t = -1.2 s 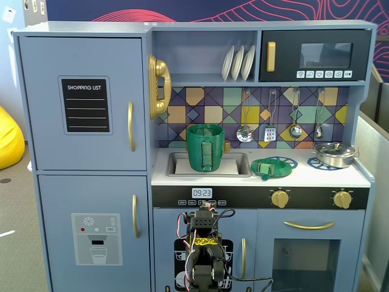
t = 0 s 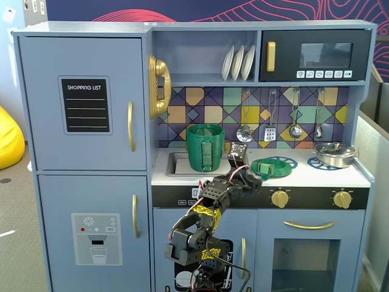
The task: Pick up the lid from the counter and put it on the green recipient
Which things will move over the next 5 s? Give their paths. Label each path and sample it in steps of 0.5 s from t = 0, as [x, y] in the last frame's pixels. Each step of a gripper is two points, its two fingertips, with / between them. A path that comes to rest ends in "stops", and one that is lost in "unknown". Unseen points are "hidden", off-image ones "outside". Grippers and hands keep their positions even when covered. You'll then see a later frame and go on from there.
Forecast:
green lid: [271, 169] [271, 169] [271, 169] [264, 156] [253, 134] [229, 120] [208, 121] [204, 126] [205, 128] stops
black robot gripper: [246, 171]/[261, 176] [255, 169]/[267, 173] [263, 167]/[272, 170] [260, 154]/[268, 156] [249, 133]/[257, 135] [225, 120]/[234, 121] [207, 120]/[217, 122] [204, 125]/[214, 127] [205, 128]/[216, 129] [204, 123]/[221, 123] [201, 148]/[229, 151]

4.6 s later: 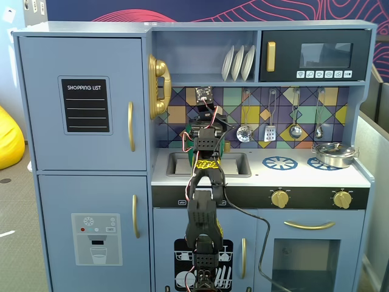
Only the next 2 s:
black robot gripper: [203, 120]/[223, 119] [200, 155]/[231, 159] [204, 202]/[210, 202] [203, 204]/[209, 204] [203, 205]/[208, 205]

